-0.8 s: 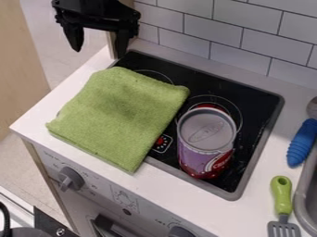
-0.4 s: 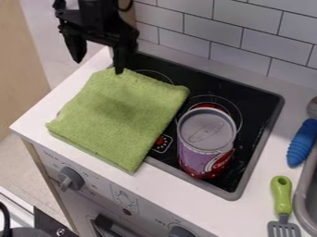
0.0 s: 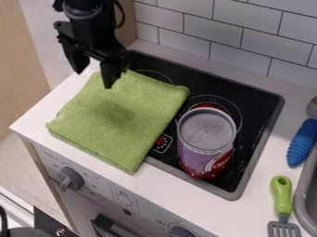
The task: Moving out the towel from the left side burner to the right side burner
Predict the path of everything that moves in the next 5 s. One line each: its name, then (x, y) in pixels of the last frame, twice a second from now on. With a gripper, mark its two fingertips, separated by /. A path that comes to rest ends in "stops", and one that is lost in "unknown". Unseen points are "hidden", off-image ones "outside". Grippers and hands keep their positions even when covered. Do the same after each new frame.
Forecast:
green towel: (119, 116) (119, 116) (119, 116) (131, 104) (135, 91) (150, 84) (176, 81) (201, 87) (223, 92) (231, 94) (231, 94)
black robot gripper: (79, 74)/(108, 89) (90, 104)/(99, 110) (99, 120)/(104, 123) (113, 106)/(118, 109) (116, 93)/(122, 96) (134, 85)/(140, 87) (162, 83)/(168, 85) (186, 90)/(192, 92) (209, 95)/(215, 97) (217, 97)/(223, 100) (207, 73)/(213, 75)

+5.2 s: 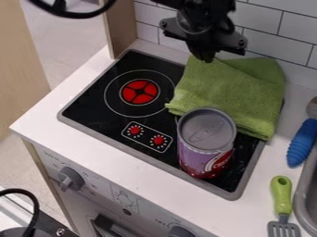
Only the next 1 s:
black robot gripper: (203, 60)/(209, 63) (150, 58)/(157, 60) (91, 53)/(98, 55)

